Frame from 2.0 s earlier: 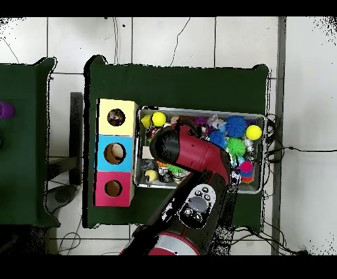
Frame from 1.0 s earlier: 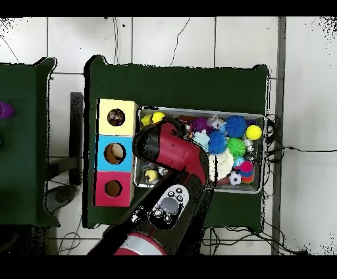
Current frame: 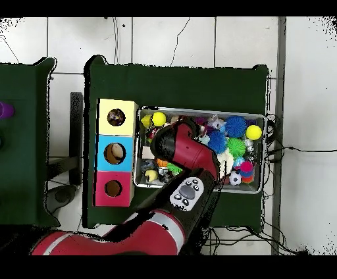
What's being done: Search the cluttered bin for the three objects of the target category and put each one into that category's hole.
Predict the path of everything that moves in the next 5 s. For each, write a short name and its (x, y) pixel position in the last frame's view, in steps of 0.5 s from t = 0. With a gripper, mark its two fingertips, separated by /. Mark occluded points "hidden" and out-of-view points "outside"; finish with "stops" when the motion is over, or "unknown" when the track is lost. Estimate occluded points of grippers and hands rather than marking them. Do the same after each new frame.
gripper: (198, 117)/(208, 120) (180, 114)/(190, 117) (180, 113)/(189, 115) (198, 111)/(208, 115) (199, 120)/(208, 123) (192, 130)/(201, 133) (192, 132)/(201, 135) (194, 131)/(203, 134) (191, 130)/(200, 133) (189, 129)/(197, 133) (188, 130)/(197, 133)

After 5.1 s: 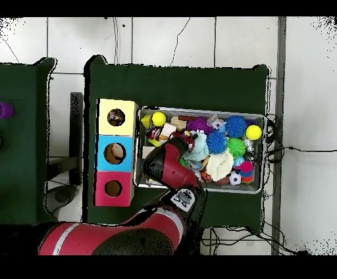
shiny wrapped candy: hidden hidden hidden hidden (177, 141) (176, 141) (171, 143) (158, 148) (146, 150) (146, 138) (143, 123)
light blue cloth: (196, 147) (196, 146) (196, 146) (196, 146) (196, 146) (196, 146) (195, 147) (191, 148) (187, 148) stops
gripper: (188, 130)/(197, 133) (187, 131)/(190, 132) (187, 132)/(187, 132) (186, 132)/(186, 132) (182, 134)/(182, 134) (178, 138)/(178, 138) (175, 140)/(175, 140) (164, 147)/(164, 147) (149, 151)/(149, 151) (150, 134)/(150, 134) (151, 118)/(151, 118)

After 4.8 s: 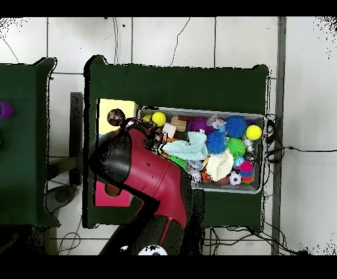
shiny wrapped candy: (147, 130) (138, 118) (131, 115) (123, 111) (116, 108) (111, 104) (110, 99) (114, 93) (113, 101) (113, 110) (115, 109)
gripper: (153, 124)/(153, 124) (147, 112)/(147, 112) (135, 111)/(135, 111) (128, 107)/(128, 107) (120, 103)/(120, 103) (112, 100)/(112, 100) (109, 94)/(109, 94) (114, 86)/(114, 86) (116, 95)/(116, 95) (117, 109)/(117, 109) (123, 109)/(123, 109)

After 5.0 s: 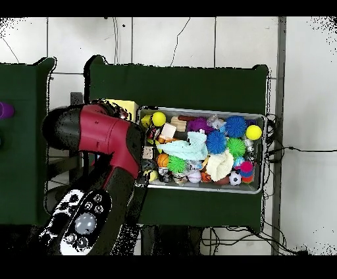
shiny wrapped candy: (115, 108) (117, 108) (118, 107) (120, 104) (123, 101) (123, 102) (124, 105) (124, 110) (125, 113) (120, 114) (114, 117)
gripper: (124, 108)/(124, 108) (126, 108)/(126, 108) (126, 106)/(126, 106) (130, 97)/(130, 97) (130, 95)/(130, 95) (129, 96)/(129, 96) (130, 101)/(130, 101) (132, 106)/(132, 106) (132, 110)/(132, 110) (128, 110)/(128, 110) (114, 113)/(114, 113)

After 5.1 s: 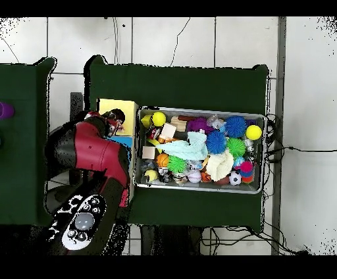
gripper: (113, 114)/(113, 114) (115, 114)/(115, 114) (119, 113)/(119, 113) (121, 113)/(121, 113) (124, 113)/(124, 113) (127, 113)/(127, 113) (128, 108)/(128, 108) (126, 107)/(128, 108) stops

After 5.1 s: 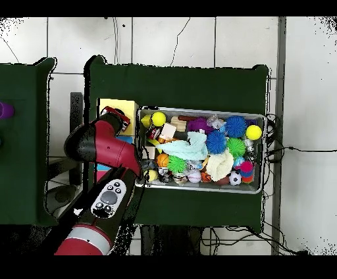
gripper: (125, 107)/(126, 107) (124, 107)/(124, 107) (124, 107)/(124, 107) (124, 109)/(124, 109) (119, 113)/(119, 113) (115, 112)/(115, 112) (114, 111)/(114, 111) (115, 110)/(115, 110) (124, 126)/(124, 126) (160, 125)/(160, 125) (215, 120)/(215, 120)

